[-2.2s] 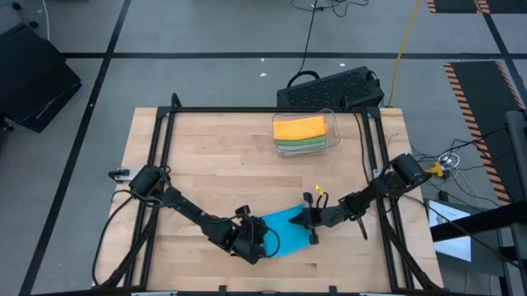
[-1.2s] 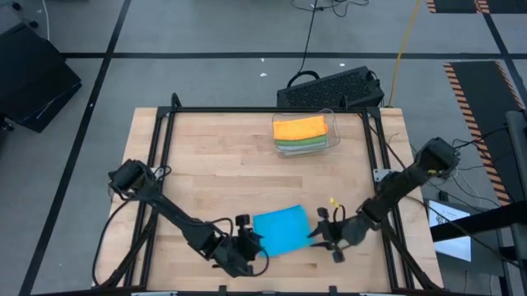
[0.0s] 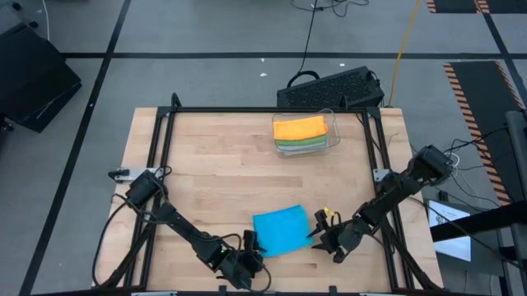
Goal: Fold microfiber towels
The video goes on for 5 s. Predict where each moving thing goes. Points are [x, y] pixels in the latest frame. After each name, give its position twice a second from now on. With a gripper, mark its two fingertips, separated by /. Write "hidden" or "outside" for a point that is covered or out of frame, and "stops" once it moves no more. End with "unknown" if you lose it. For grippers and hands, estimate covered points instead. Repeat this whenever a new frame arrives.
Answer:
blue microfiber towel: [282, 231] [282, 232] [281, 234] [280, 234] [278, 229] [274, 224] [274, 222] stops
robot's left gripper: [267, 251]/[265, 265] [265, 250]/[265, 257] [266, 253]/[266, 254] [259, 240]/[259, 240] [257, 238]/[257, 239] [254, 227]/[254, 228] [253, 220]/[253, 222] [249, 210]/[253, 218] [259, 210]/[261, 215] [256, 212]/[257, 214] [256, 223]/[257, 232]
robot's right gripper: [311, 247]/[307, 238] [307, 243]/[306, 241] [306, 246]/[305, 246] [301, 238]/[301, 237] [300, 238]/[300, 238] [293, 222]/[293, 222] [294, 211]/[294, 207] [291, 219]/[289, 212] [283, 213]/[283, 212] [281, 211]/[281, 210] [290, 211]/[289, 211]

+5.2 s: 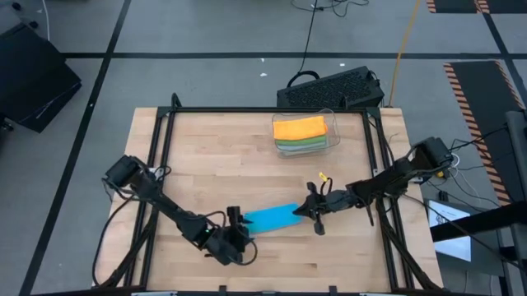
blue microfiber towel: [273, 219] [273, 218] [273, 218] [273, 218] [276, 203] [286, 166] [296, 127] [301, 116] [299, 116] [300, 119] [305, 120]
robot's left gripper: [254, 222]/[254, 237] [258, 220]/[258, 232] [256, 220]/[257, 224] [256, 220]/[256, 222] [258, 215]/[258, 216] [272, 173]/[271, 174] [280, 133]/[280, 134] [287, 123]/[287, 124] [282, 122]/[282, 123] [283, 126]/[283, 127] [281, 127]/[281, 134]
robot's right gripper: [293, 213]/[293, 213] [294, 214]/[294, 214] [293, 228]/[292, 219] [290, 222]/[288, 213] [290, 213]/[290, 212] [299, 167]/[299, 167] [311, 129]/[312, 129] [320, 113]/[320, 112] [317, 113]/[317, 113] [318, 119]/[318, 118] [321, 121]/[321, 118]

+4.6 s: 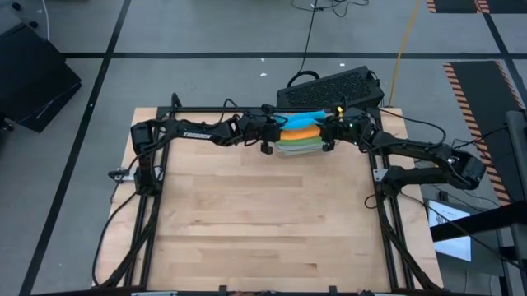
robot's left gripper: [283, 126]/[282, 128] [282, 126]/[282, 134] [283, 118]/[284, 128] [287, 116]/[289, 125] [284, 114]/[286, 122] [280, 117]/[283, 125] [283, 109]/[286, 118] [287, 118]/[288, 122] [287, 123]/[288, 125] [288, 124]/[289, 126] [278, 120]/[278, 122]
robot's right gripper: [318, 119]/[318, 118] [320, 122]/[321, 118] [318, 125]/[320, 117] [316, 126]/[320, 114] [301, 119]/[303, 115] [300, 119]/[300, 119] [300, 118]/[300, 118] [306, 112]/[306, 112] [307, 117]/[307, 117] [308, 119]/[308, 119] [315, 124]/[315, 124]

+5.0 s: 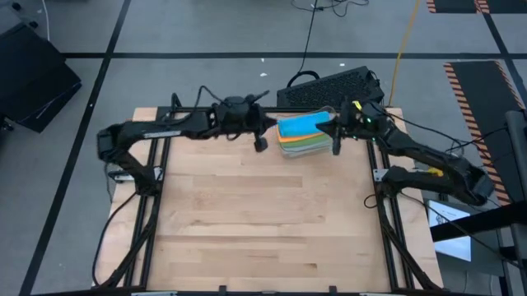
robot's left gripper: [278, 120]/[278, 122] [263, 153]/[263, 155] [243, 173]/[243, 175] [224, 172]/[225, 173] [218, 175]/[218, 176] [215, 177]/[215, 178] [214, 179]/[214, 181] [207, 180]/[206, 181] [205, 182]/[205, 184] [204, 188]/[204, 189] [205, 183]/[205, 184]
robot's right gripper: [315, 124]/[315, 124] [326, 141]/[326, 141] [322, 165]/[322, 165] [324, 172]/[324, 172] [327, 174]/[327, 174] stops

